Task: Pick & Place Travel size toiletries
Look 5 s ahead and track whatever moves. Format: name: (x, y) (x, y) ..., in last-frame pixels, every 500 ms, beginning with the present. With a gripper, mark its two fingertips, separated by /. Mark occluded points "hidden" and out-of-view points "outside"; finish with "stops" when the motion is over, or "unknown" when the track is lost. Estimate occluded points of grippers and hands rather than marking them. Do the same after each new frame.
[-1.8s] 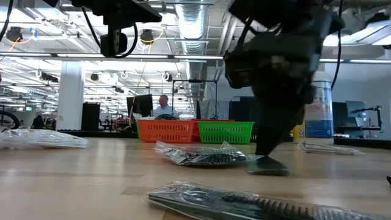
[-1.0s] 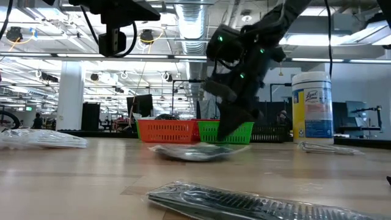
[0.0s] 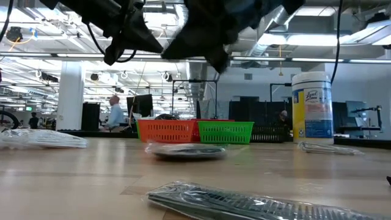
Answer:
black hairbrush in clear bag: (188, 151) (197, 153) (194, 152) stops
black wide-tooth comb in wrapper: (266, 209) (266, 209) (273, 209) (288, 204) (348, 183) (378, 166) (344, 167) (336, 164) (335, 163) (335, 162) hidden
robot's left gripper: (162, 51)/(162, 51) (167, 41)/(167, 41) (167, 21)/(167, 21) (167, 17)/(167, 17) (168, 18)/(168, 18) (168, 14)/(169, 14) (167, 4)/(167, 3) stops
robot's right gripper: (165, 58)/(165, 58) (177, 56)/(177, 56) (247, 157)/(247, 157) outside outside outside (354, 180)/(354, 180) (328, 173)/(328, 173) (333, 175)/(333, 175) (329, 173)/(329, 173) (360, 179)/(360, 179)

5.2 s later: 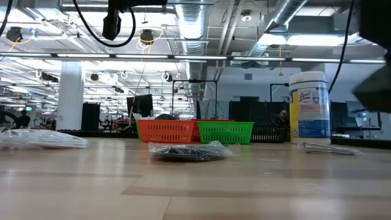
black wide-tooth comb in wrapper: hidden (354, 158) (291, 153) (277, 152) (277, 152) (277, 152) (277, 152) (277, 152) (277, 152) (279, 154) (269, 153)
robot's left gripper: (167, 1)/(167, 1) outside outside (178, 35)/(178, 35) (227, 84)/(227, 84) (252, 120)/(252, 120) (249, 137)/(249, 137) (246, 135)/(246, 135) (243, 145)/(243, 145) (224, 154)/(224, 154) (222, 155)/(222, 155)
robot's right gripper: outside (360, 163)/(360, 163) (266, 151)/(266, 151) (233, 83)/(233, 83) (260, 69)/(260, 69) (292, 87)/(292, 87) (316, 105)/(316, 105) (335, 137)/(335, 137) (325, 139)/(325, 139) (316, 140)/(316, 140) (306, 132)/(306, 132)

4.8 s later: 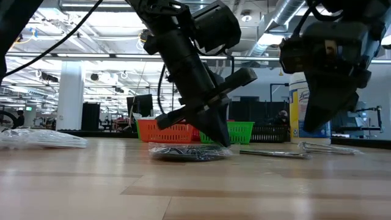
slim dark comb in wrapper: hidden hidden hidden (209, 145) (209, 145) (209, 145) (195, 145) (183, 145) (176, 145) (171, 145) (171, 145)
black wide-tooth comb in wrapper: (271, 154) (268, 152) (263, 152) stops
robot's left gripper: (221, 156)/(221, 156) (224, 150)/(224, 150) (230, 131)/(230, 131) (245, 128)/(245, 128) (235, 134)/(235, 134) (229, 135)/(229, 135) (205, 157)/(205, 157) (162, 145)/(162, 145) (199, 112)/(199, 112) (220, 116)/(220, 116) (219, 116)/(219, 116)
robot's right gripper: (305, 133)/(305, 133) (307, 133)/(307, 133) (314, 134)/(314, 134) (272, 88)/(272, 88) (277, 89)/(277, 89) (281, 106)/(281, 106) (283, 110)/(283, 110) (282, 111)/(282, 111) (280, 110)/(280, 110) (309, 151)/(309, 151) (301, 163)/(301, 163)

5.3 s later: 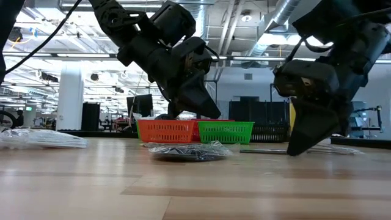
black hairbrush in clear bag: (191, 152) (191, 152) (190, 153) (169, 158) (164, 160) stops
black wide-tooth comb in wrapper: (260, 152) (243, 150) (243, 150) (243, 150) (243, 150) (237, 149) (224, 149) stops
robot's left gripper: (219, 117)/(219, 117) (218, 117)/(218, 117) (201, 152)/(201, 152) (215, 98)/(215, 98) (240, 133)/(240, 133) (216, 153)/(216, 153) (198, 150)/(198, 150) (206, 124)/(206, 124) (188, 142)/(188, 142) (194, 140)/(194, 140) (194, 141)/(195, 141)
robot's right gripper: (293, 162)/(293, 162) (272, 146)/(272, 146) (275, 116)/(275, 116) (273, 69)/(273, 69) (276, 99)/(276, 99) (271, 92)/(271, 92) (271, 93)/(271, 93) (262, 90)/(261, 98) (250, 110)/(251, 128) (248, 109)/(246, 125) (250, 121)/(247, 130)

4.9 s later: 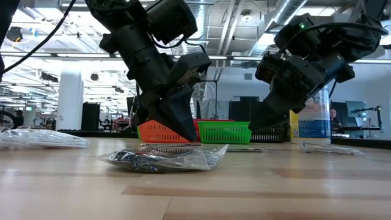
black wide-tooth comb in wrapper: (222, 150) (222, 150) (222, 150) (222, 150) (222, 150) (222, 150) (222, 150) (223, 148) (225, 146) (230, 145) (237, 144)
robot's left gripper: (194, 141)/(194, 141) (194, 141)/(194, 141) (181, 153)/(181, 153) (192, 138)/(192, 138) (191, 148)/(191, 148) (203, 130)/(203, 130) (201, 139)/(201, 139) (197, 154)/(197, 154) (193, 156)/(193, 156) (192, 158)/(192, 158) (192, 153)/(192, 153)
robot's right gripper: (251, 121)/(247, 131) (251, 121)/(247, 130) (251, 121)/(248, 131) (251, 121)/(248, 131) (253, 123)/(250, 133) (253, 123)/(251, 133) (253, 123)/(251, 134) (256, 123)/(253, 135) (243, 143)/(247, 155) (241, 149)/(239, 162) (245, 161)/(245, 161)

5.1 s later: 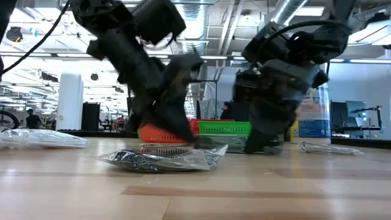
black wide-tooth comb in wrapper: (238, 144) (246, 110) (222, 69) (210, 86) (207, 104) (208, 114) (208, 116) (208, 120) hidden hidden hidden
robot's left gripper: (193, 143)/(193, 143) (203, 64)/(203, 64) (200, 58)/(200, 58) (197, 58)/(197, 58) (179, 45)/(179, 45) (164, 61)/(164, 61) stops
robot's right gripper: (249, 159)/(249, 160) (252, 118)/(252, 118) (225, 78)/(225, 78) (215, 90)/(215, 90) (212, 111)/(212, 111) (211, 116)/(211, 116) (212, 117)/(212, 117) (212, 123)/(212, 123) (212, 123)/(213, 123) (211, 118)/(212, 119) (197, 93)/(198, 94)

